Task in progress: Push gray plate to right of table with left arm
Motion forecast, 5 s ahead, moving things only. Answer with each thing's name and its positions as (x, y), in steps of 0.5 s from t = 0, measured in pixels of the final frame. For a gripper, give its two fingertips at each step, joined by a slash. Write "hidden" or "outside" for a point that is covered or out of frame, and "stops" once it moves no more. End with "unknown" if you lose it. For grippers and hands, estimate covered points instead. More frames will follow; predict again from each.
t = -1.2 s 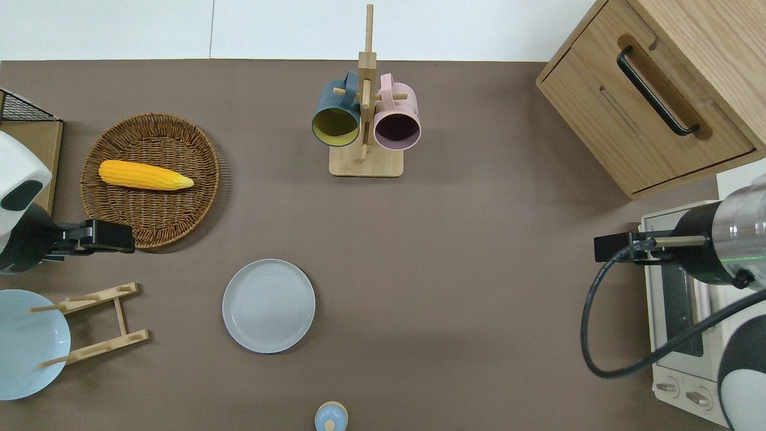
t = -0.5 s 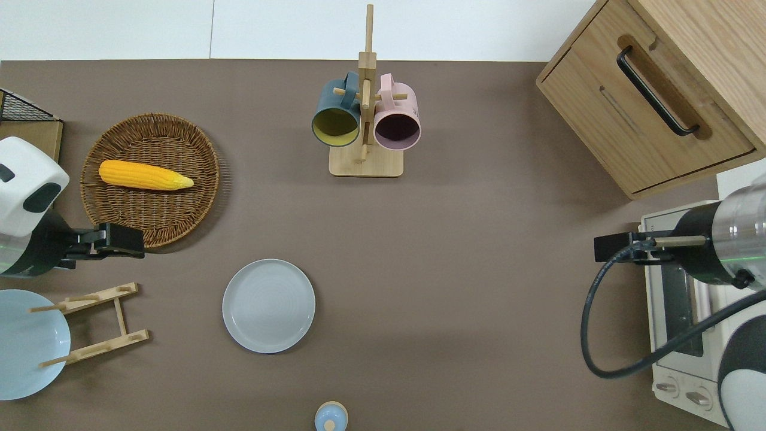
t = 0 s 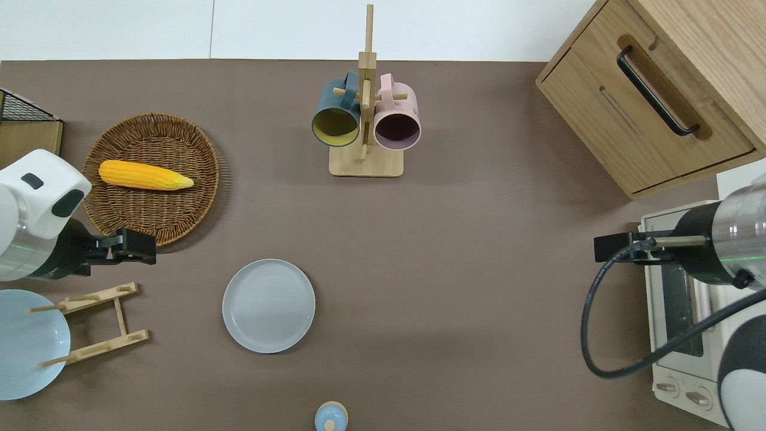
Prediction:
gray plate: (269, 305) (269, 305) (269, 305) (269, 305) (269, 305) (269, 305) (269, 305) (279, 304) (306, 302) (346, 303) (385, 304)
robot's left gripper: (151, 258)/(90, 270) (177, 269)/(123, 280) (195, 290)/(148, 300) (209, 308)/(171, 317) (234, 320)/(199, 329) (236, 318)/(206, 325) (239, 315)/(215, 321) (233, 316)/(230, 317) (269, 318)/(267, 318) (306, 323)/(305, 323) (348, 322)/(346, 322)

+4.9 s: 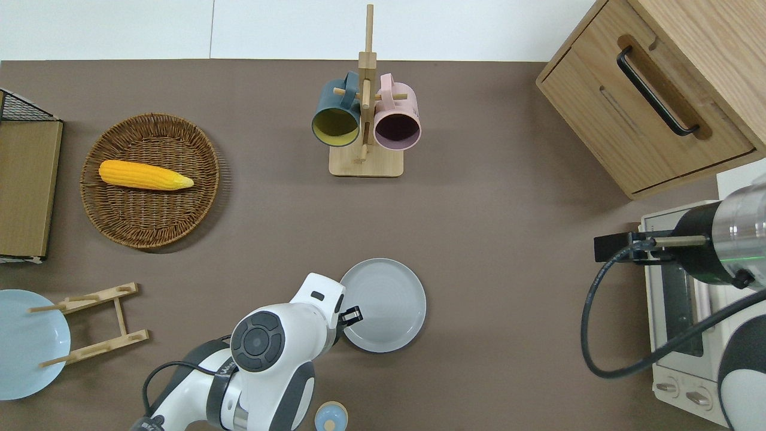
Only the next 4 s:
gray plate: (381, 304) (412, 300) (440, 297) (446, 297) (451, 297) stops
robot's left gripper: (342, 322)/(341, 322) (379, 320)/(378, 320) (406, 315)/(404, 316) (428, 308)/(413, 314) (390, 290)/(349, 311) (260, 264)/(207, 276) (198, 257)/(142, 267) (172, 256)/(110, 266) (156, 253)/(93, 265)

